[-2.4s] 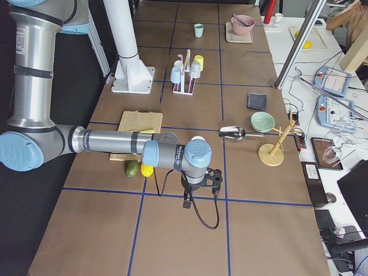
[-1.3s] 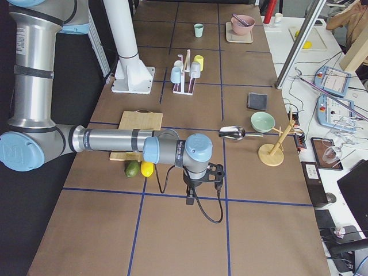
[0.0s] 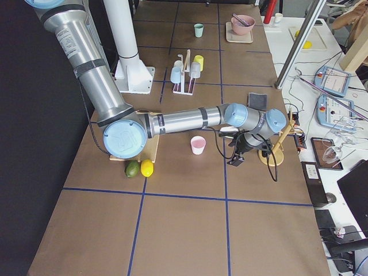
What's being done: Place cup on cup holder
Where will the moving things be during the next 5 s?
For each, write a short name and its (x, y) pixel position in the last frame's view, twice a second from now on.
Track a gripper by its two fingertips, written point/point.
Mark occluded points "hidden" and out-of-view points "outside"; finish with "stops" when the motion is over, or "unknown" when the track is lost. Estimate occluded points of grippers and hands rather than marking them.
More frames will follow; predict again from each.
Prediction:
pink cup: (198, 145) (198, 145) (198, 145) (198, 145) (198, 145) (197, 145) (196, 145) (196, 145) (195, 145) (195, 142) (200, 136)
robot's left gripper: (208, 1)/(206, 6) (209, 15)/(207, 20) (208, 21)/(205, 27) (207, 23)/(204, 28) (206, 24)/(204, 29) (208, 26)/(206, 31) (206, 28)/(204, 34) (203, 29)/(202, 34) (200, 29)/(199, 34) (197, 30)/(196, 36) (196, 30)/(195, 36)
robot's right gripper: (230, 147)/(229, 163) (223, 142)/(221, 157) (215, 141)/(212, 154) (208, 140)/(205, 153) (204, 141)/(201, 154) (201, 142)/(198, 155) (198, 143)/(196, 156) (196, 143)/(194, 156) (194, 145)/(192, 154) (195, 145)/(193, 154) (202, 140)/(200, 150)

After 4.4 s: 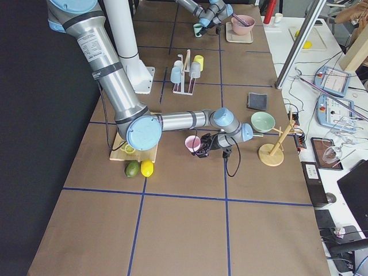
pink cup: (194, 144) (199, 137) (204, 131) (209, 124) (215, 118) (220, 111) (226, 104) (230, 96) hidden hidden hidden
mint green cup: (198, 30) (198, 29) (198, 29) (198, 28) (205, 26) (211, 25) (219, 27) (221, 28) (213, 29) (201, 30) (189, 31)
robot's left gripper: (197, 30)/(196, 35) (196, 30)/(195, 36) (196, 30)/(195, 35) (195, 30)/(194, 34) (199, 27)/(198, 31) (209, 26)/(207, 29) (221, 29)/(217, 32) (224, 33)/(217, 35) (222, 33)/(214, 34) (209, 33)/(200, 35) (195, 32)/(186, 34)
robot's right gripper: (194, 145)/(192, 154) (200, 142)/(198, 151) (207, 134)/(206, 144) (212, 124)/(213, 135) (218, 113)/(221, 123) (221, 108)/(227, 117) (227, 98)/(234, 107) (232, 81)/(241, 88) (232, 58)/(242, 65) (223, 39)/(232, 46) (205, 38)/(213, 46)

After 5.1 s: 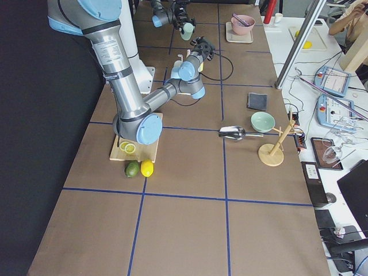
mint green cup: (187, 31) (181, 37) (177, 43) (178, 48) (179, 49) (179, 49) (180, 50) (181, 51) (182, 52) (180, 56) (179, 59)
robot's left gripper: (193, 33)/(184, 35) (185, 42)/(176, 43) (183, 44)/(174, 45) (184, 50)/(175, 51) (185, 50)/(176, 52) (185, 51)/(176, 52) (186, 51)/(178, 52) (188, 51)/(179, 53) (188, 53)/(179, 55) (189, 51)/(178, 54) (190, 49)/(178, 51)
robot's right gripper: (203, 39)/(212, 46) (205, 49)/(213, 56) (204, 54)/(212, 60) (200, 54)/(208, 60) (194, 53)/(202, 59) (192, 57)/(201, 63) (192, 58)/(200, 64) (190, 57)/(201, 65) (191, 57)/(203, 65) (201, 52)/(213, 61) (224, 53)/(235, 62)

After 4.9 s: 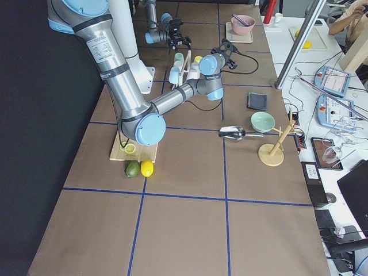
robot's left gripper: (190, 49)/(178, 52) (197, 42)/(186, 45) (211, 37)/(200, 42) (222, 36)/(213, 42) (228, 38)/(220, 45) (230, 41)/(223, 48) (225, 40)/(219, 46) (219, 31)/(214, 37) (220, 21)/(216, 26) (215, 11)/(212, 16) outside/(208, 5)
robot's right gripper: (221, 52)/(233, 61) (236, 64)/(245, 75) (241, 81)/(248, 94) (238, 97)/(243, 110) (234, 110)/(239, 122) (232, 121)/(235, 135) (223, 139)/(225, 155) (210, 160)/(211, 179) (195, 181)/(195, 200) (193, 184)/(193, 204) (194, 185)/(193, 205)

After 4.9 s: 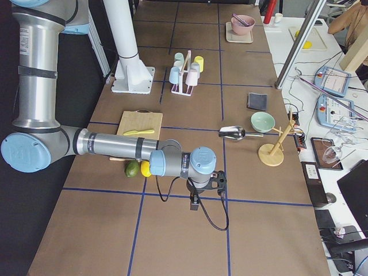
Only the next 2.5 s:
robot's left gripper: (209, 1)/(208, 6) outside outside outside outside outside

